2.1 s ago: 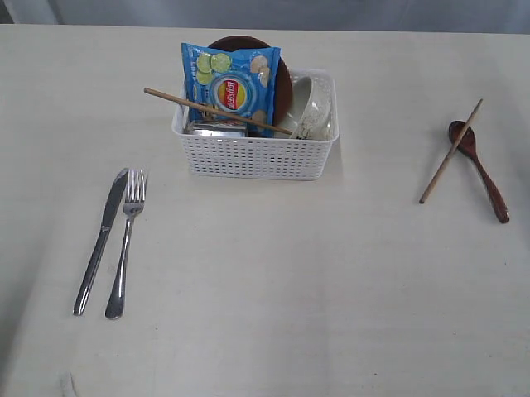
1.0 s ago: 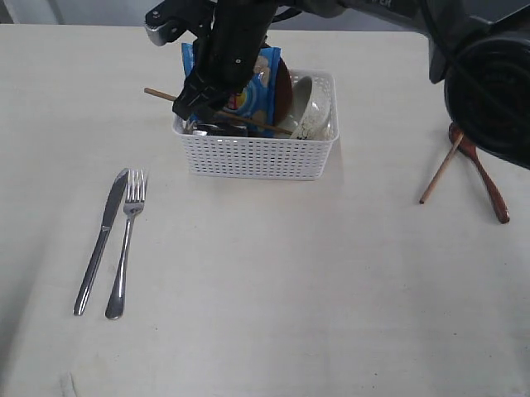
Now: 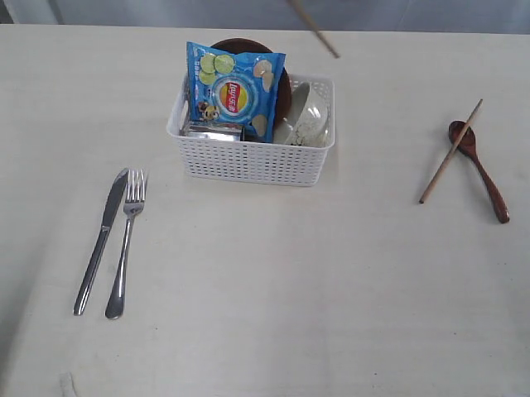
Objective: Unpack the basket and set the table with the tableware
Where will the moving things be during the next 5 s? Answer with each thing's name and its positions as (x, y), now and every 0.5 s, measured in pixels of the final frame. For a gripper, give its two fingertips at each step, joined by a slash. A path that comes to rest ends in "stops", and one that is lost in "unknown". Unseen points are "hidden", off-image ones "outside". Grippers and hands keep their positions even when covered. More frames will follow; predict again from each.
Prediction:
light wooden chopstick: (310, 23) (488, 93) (470, 162) (462, 165) stops
blue chips bag: (234, 91) (234, 91) (234, 91) (234, 91) (234, 91) (256, 58) (278, 25) (371, 10) (404, 28) (385, 55) (387, 61)
brown round plate: (243, 85) (243, 85) (243, 85) (243, 85) (243, 85) (263, 54) (284, 23) (368, 8) (403, 36) (386, 76) (386, 76)
white ceramic bowl: (301, 117) (301, 117) (301, 117) (301, 117) (301, 117) (297, 118) (294, 119) (292, 119) (290, 120) (287, 121) (284, 122)
steel cup: (214, 139) (214, 139) (214, 139) (214, 139) (214, 139) (214, 135) (215, 132) (217, 123) (219, 117) stops
robot's right gripper: outside (476, 65)/(481, 66) (462, 130)/(473, 133) outside (252, 51)/(280, 40) (266, 72)/(271, 69) (270, 10)/(276, 6) outside (427, 61)/(431, 66) (422, 58)/(431, 73) outside

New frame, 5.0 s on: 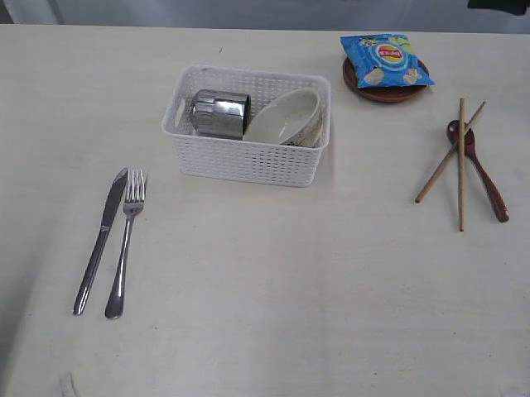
white ceramic bowl: (284, 122) (284, 122) (284, 122) (284, 122) (284, 122) (284, 122) (283, 121) (279, 102) (269, 49) (245, 83) (223, 212)
robot's right gripper: outside (259, 23)/(276, 34) (233, 87)/(257, 89) (290, 38)/(317, 35) (287, 87)/(316, 83) (310, 99)/(338, 99) (295, 112)/(322, 114) (309, 113)/(312, 113) (314, 14)/(317, 14) (314, 61)/(317, 61) (269, 216)/(272, 216)

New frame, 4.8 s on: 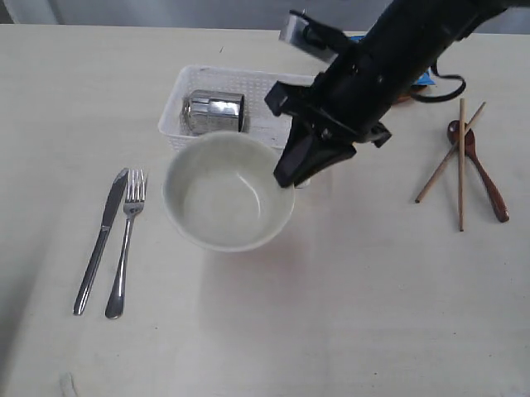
white ceramic bowl: (229, 191) (215, 243) (225, 241) (224, 237) stops
steel cup: (214, 114) (214, 114) (214, 114) (214, 114) (214, 114) (214, 114) (213, 113) (211, 111) (203, 108) (302, 96) (268, 101)
white plastic basket: (245, 127) (245, 127) (245, 127) (245, 127) (245, 127) (245, 127) (245, 127) (243, 125) (234, 124) (270, 107) (284, 101)
robot's right gripper: (280, 177)/(283, 177) (261, 226)/(264, 226) (269, 226)/(272, 226) (253, 217)/(279, 216) (210, 62)/(238, 69) (216, 91)/(241, 97) (219, 105)/(243, 112) (209, 94)/(233, 100) (202, 90)/(207, 92) (286, 79)/(290, 78) (260, 25)/(263, 25)

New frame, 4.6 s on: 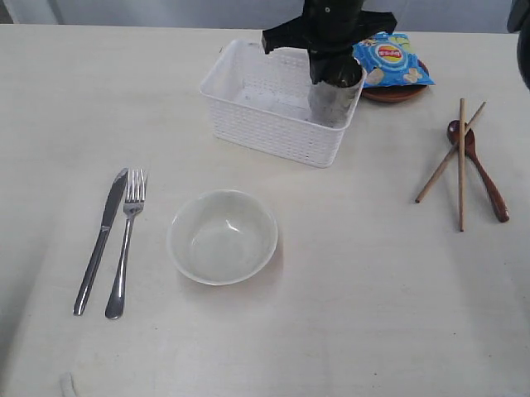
steel cup: (335, 93) (244, 103) (153, 114) (140, 117) (138, 118) (141, 121) (138, 122) (132, 122) stops
robot's right gripper: (313, 78)/(317, 77) (213, 20)/(217, 20) (122, 110)/(125, 107) (114, 113)/(117, 110) (121, 126)/(124, 124) (125, 129)/(128, 126) (121, 130)/(125, 126) (120, 129)/(135, 112) (113, 120)/(128, 103) (129, 44)/(135, 38) outside

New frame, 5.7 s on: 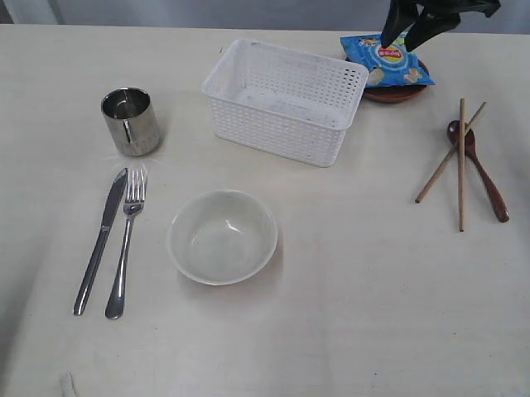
light wooden chopstick: (462, 165) (462, 165) (462, 165) (462, 165) (461, 165) (454, 168) (439, 178) (435, 176) (434, 172) stops
brown wooden chopstick: (450, 153) (450, 153) (450, 153) (450, 153) (450, 153) (446, 153) (433, 156) (421, 152) (408, 146) (401, 142) (401, 142)
dark red wooden spoon: (479, 169) (479, 169) (479, 169) (479, 169) (479, 169) (478, 170) hidden hidden hidden (264, 220) (264, 222)
robot's right gripper: (379, 42)/(404, 46) (380, 47)/(404, 50) (444, 89)/(474, 88) (505, 146)/outside (466, 174)/(493, 176) (474, 179)/(482, 179) (514, 140)/(523, 140) outside (332, 175)/(340, 169) (250, 221)/(256, 214) (270, 230)/(277, 223)

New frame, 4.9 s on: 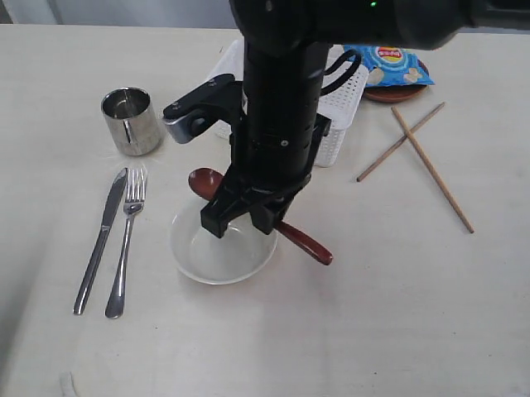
light wooden chopstick: (433, 170) (433, 170) (433, 170) (433, 170) (433, 170) (433, 170) (444, 131) (299, 157) (237, 217) (233, 247) (238, 261)
dark red wooden spoon: (259, 215) (281, 248) (267, 251) (253, 255) stops
robot's right gripper: (262, 225)/(268, 218) (283, 257)/(290, 250) (265, 267)/(285, 246) (305, 120)/(327, 98) (418, 120)/(440, 114) (408, 155)/(426, 148) (421, 113)/(426, 112) (274, 116)/(280, 116) (200, 201)/(208, 200) (224, 208)/(231, 208) (228, 221)/(235, 220)

